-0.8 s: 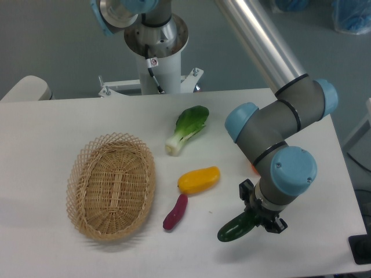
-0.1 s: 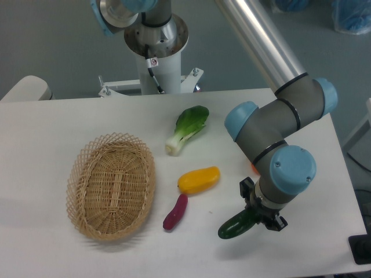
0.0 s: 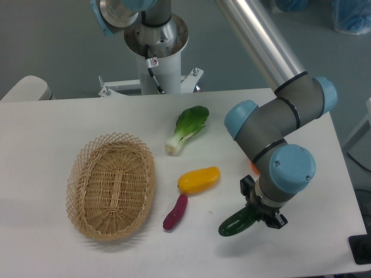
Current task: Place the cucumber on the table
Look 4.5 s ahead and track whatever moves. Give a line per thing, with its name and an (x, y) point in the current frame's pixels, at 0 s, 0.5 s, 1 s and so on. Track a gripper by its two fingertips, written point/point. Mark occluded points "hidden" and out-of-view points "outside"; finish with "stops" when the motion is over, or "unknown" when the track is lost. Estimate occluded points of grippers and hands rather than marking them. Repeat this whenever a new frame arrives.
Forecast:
dark green cucumber: (242, 220) (251, 182) (266, 143) (260, 137) (255, 132) stops
gripper: (256, 215)/(253, 211) (263, 180)/(261, 177) (280, 143)/(278, 140) (277, 131)/(276, 128) (263, 134)/(261, 128) (268, 142)/(260, 117) (288, 146)/(277, 120) (293, 176)/(278, 147) (286, 202)/(267, 173) (279, 223)/(259, 195)

